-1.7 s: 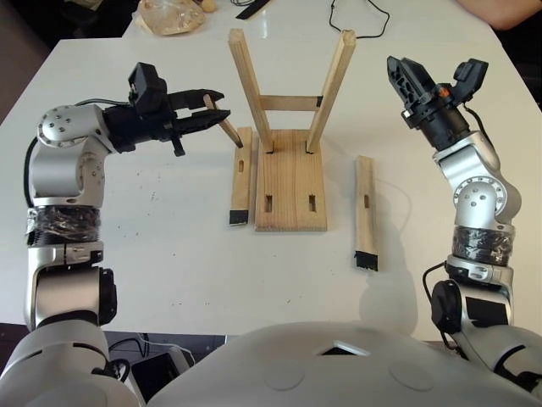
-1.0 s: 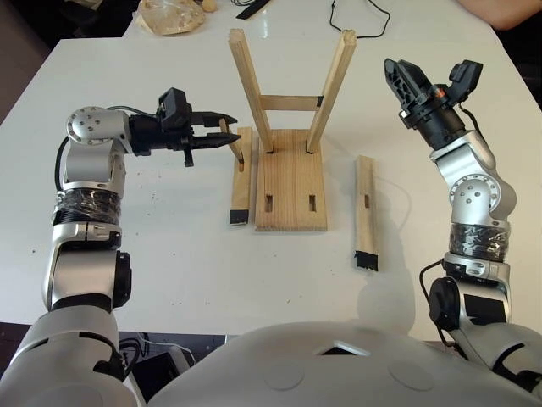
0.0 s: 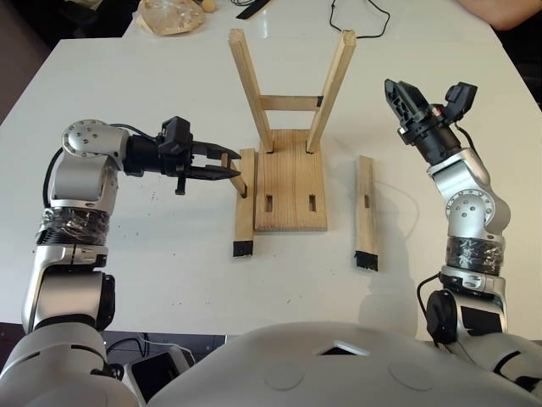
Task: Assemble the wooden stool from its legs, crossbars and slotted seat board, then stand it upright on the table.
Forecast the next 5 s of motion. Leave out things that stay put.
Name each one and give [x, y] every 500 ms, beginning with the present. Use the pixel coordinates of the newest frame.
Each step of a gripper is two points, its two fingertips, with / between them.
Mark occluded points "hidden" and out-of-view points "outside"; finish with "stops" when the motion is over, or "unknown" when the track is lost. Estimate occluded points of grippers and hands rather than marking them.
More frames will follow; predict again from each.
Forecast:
short wooden crossbar: [235, 176] [233, 169] [231, 162] [228, 156] [225, 149] [228, 144] stops
slotted wooden leg: [245, 202] [247, 195] [250, 188] [247, 182] [239, 175] [237, 170] stops
left gripper: [241, 157]/[240, 174] [236, 151]/[236, 168] [231, 146]/[231, 161] [225, 141]/[225, 156] [222, 133]/[223, 151] [203, 107]/[211, 129] [166, 70]/[185, 84] [176, 61]/[202, 54] [184, 57]/[210, 51] [199, 99]/[221, 92] [197, 176]/[225, 174]
right gripper: [386, 80]/[401, 81] [382, 91]/[396, 92] [378, 102]/[392, 104] [375, 112]/[389, 115] [374, 118]/[387, 123] [381, 124]/[394, 129] [396, 130]/[409, 135] [406, 123]/[421, 129] [397, 129]/[412, 134] [400, 133]/[416, 139] [399, 148]/[415, 154]

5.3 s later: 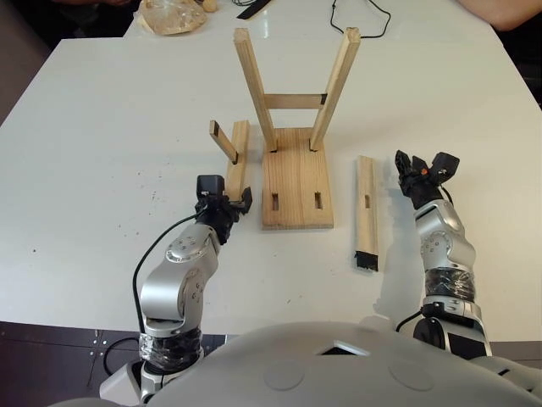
short wooden crossbar: [224, 142] [224, 142] [260, 138] [231, 133] [238, 133] [180, 112] hidden hidden [207, 13] [238, 42] [252, 48]
slotted wooden leg: [236, 168] [236, 168] [251, 162] [247, 159] [247, 158] [201, 132] [230, 75] [279, 13] [306, 34] [340, 65] [351, 72]
left gripper: [219, 188]/[249, 187] [221, 189]/[247, 189] [231, 183]/[253, 185] [230, 182]/[251, 186] [228, 182]/[247, 186] [192, 166]/[211, 163] [210, 118]/[232, 125] [243, 63]/[269, 85] [268, 102]/[287, 130] [278, 127]/[292, 159] [279, 138]/[290, 172]
right gripper: [398, 150]/[414, 155] [400, 150]/[415, 154] [402, 109]/[412, 112] [403, 104]/[413, 108] [403, 109]/[413, 112] [398, 111]/[409, 114] [371, 75]/[374, 67] [339, 29]/[333, 7] [343, 30]/[336, 7] [338, 62]/[323, 26] [336, 64]/[323, 28]

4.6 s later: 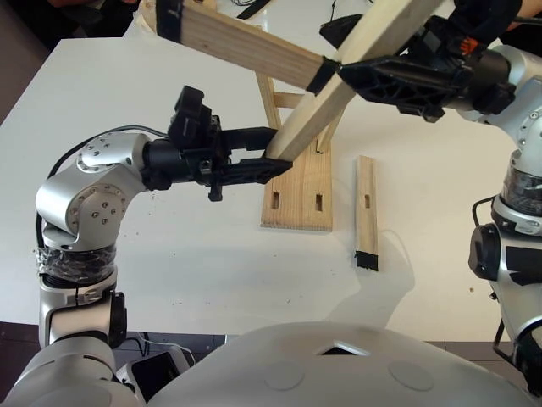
short wooden crossbar: [246, 49] [254, 48] [263, 46] [281, 95] [302, 157] [303, 159] [304, 160] [303, 164] [296, 169] [299, 159] [298, 160]
slotted wooden leg: [347, 72] [352, 72] [356, 72] [359, 108] [361, 153] [362, 155] [363, 157] [362, 159] [353, 162] [354, 151] [352, 153]
wooden stool seat with attached legs: [302, 144] [302, 144] [302, 144] [302, 144] [302, 144] [302, 144] [302, 144] [301, 143] [301, 136] [301, 129] [300, 130]
left gripper: [279, 131]/[293, 165] [279, 140]/[290, 173] [278, 148]/[286, 182] [273, 141]/[278, 149] [266, 131]/[269, 104] [224, 110]/[236, 91] [181, 88]/[203, 77] [153, 73]/[183, 68] [176, 88]/[203, 82] [164, 121]/[191, 115] [144, 151]/[170, 142]
right gripper: [337, 70]/[319, 31] [335, 62]/[324, 27] [333, 53]/[328, 24] [331, 103]/[330, 76] [329, 167]/[332, 142] [331, 169]/[333, 144] [332, 172]/[333, 147] [331, 176]/[331, 151] [328, 179]/[330, 152] [351, 174]/[364, 139] [346, 204]/[364, 180]

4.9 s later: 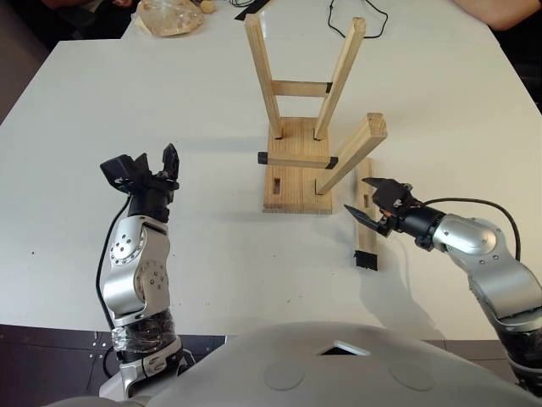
short wooden crossbar: [298, 160] [298, 160] [298, 160] [298, 160] [298, 160] [298, 160] [298, 160] [298, 160] [298, 160] [305, 161] [312, 161]
slotted wooden leg: [352, 153] [352, 153] [352, 153] [352, 153] [352, 153] [352, 153] [352, 153] [352, 153] [352, 153] [359, 152] [366, 150]
slotted wooden leg: [366, 212] [371, 203] [376, 195] [381, 187] [411, 13] [350, 19] [296, 40] [228, 26] [161, 13] [193, 59] [224, 105]
left gripper: [145, 153]/[171, 143] [142, 147]/[168, 137] [139, 141]/[164, 130] [136, 135]/[161, 124] [128, 0]/[158, 0] [226, 0]/[255, 0] [255, 0]/[280, 0] [195, 0]/[221, 0] [135, 0]/[161, 0] [182, 41]/[202, 49] [229, 83]/[243, 98]
right gripper: [344, 204]/[362, 179] [356, 204]/[374, 184] [368, 204]/[386, 189] [380, 204]/[398, 193] [404, 0]/[421, 0] [351, 21]/[366, 13] [335, 97]/[343, 59] [357, 56]/[365, 30] [379, 15]/[387, 0] [376, 18]/[386, 2] [374, 20]/[385, 5]

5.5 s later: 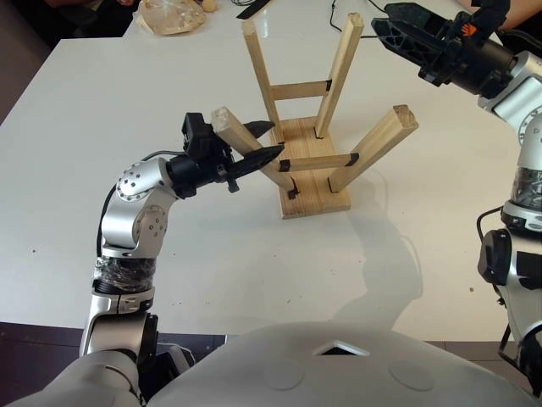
short wooden crossbar: [318, 162] [312, 161] [307, 159] [307, 159] [314, 156] [303, 153] [288, 149] [284, 143] [289, 143] [293, 144] [294, 146]
slotted wooden leg: [373, 148] [365, 147] [357, 146] [358, 144] [366, 140] [354, 137] [337, 135] [331, 133] [337, 132] [342, 131] [342, 134]
slotted wooden leg: [256, 151] [254, 153] [253, 155] [257, 152] [271, 153] [259, 150] [243, 143] [238, 131] [244, 133] [248, 136] [249, 138]
wooden stool seat with attached legs: [306, 131] [300, 130] [294, 129] [292, 128] [296, 126] [288, 124] [280, 121] [284, 116] [288, 117] stops
left gripper: [275, 124]/[285, 147] [277, 129]/[285, 153] [279, 134]/[285, 159] [284, 131]/[293, 157] [296, 134]/[304, 158] [284, 131]/[291, 155] [252, 121]/[269, 145] [192, 100]/[220, 115] [173, 100]/[198, 102] [218, 113]/[241, 119] [222, 111]/[240, 119]
right gripper: [372, 22]/[384, 7] [337, 45]/[352, 16] [302, 69]/[319, 25] [289, 148]/[290, 142] [307, 40]/[310, 36] [411, 50]/[415, 48] [348, 124]/[351, 120] [359, 117]/[363, 112] [367, 109]/[380, 105] [350, 116]/[375, 109] [345, 120]/[369, 110]

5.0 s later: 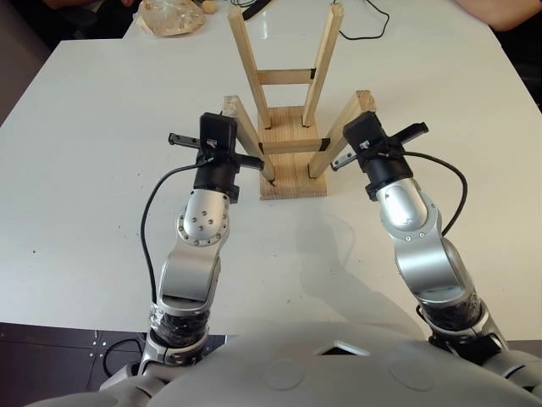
short wooden crossbar: [294, 146] [296, 153] [296, 154] [297, 153] [287, 152] [244, 151] [243, 145] [243, 144] [239, 144] [237, 144] [230, 143]
slotted wooden leg: [342, 134] [346, 143] [346, 143] [347, 141] [334, 145] [279, 161] [276, 156] [276, 156] [270, 159] [268, 159] [258, 163]
slotted wooden leg: [249, 138] [249, 142] [249, 143] [251, 144] [243, 140] [207, 123] [207, 117] [208, 116] [205, 115] stops
wooden stool seat with attached legs: [290, 119] [296, 123] [294, 124] [294, 122] [293, 124] [288, 133] [287, 129] [289, 129] [288, 131] stops
left gripper: [222, 111]/[240, 119] [168, 33]/[178, 33] [253, 38]/[260, 40] [225, 136]/[229, 138] [225, 197]/[228, 199] [236, 197]/[239, 199] [215, 187]/[217, 190] [222, 186]/[225, 189] [227, 185]/[229, 189] [223, 181]/[226, 184] [226, 186]/[228, 189]
right gripper: [345, 120]/[369, 110] [390, 28]/[396, 23] [322, 54]/[325, 49] [340, 105]/[343, 101] [328, 151]/[329, 147] [290, 187]/[291, 183] [348, 135]/[350, 132] [357, 87]/[359, 84] [348, 10]/[350, 6] [366, 9]/[370, 8] [344, 53]/[346, 49]

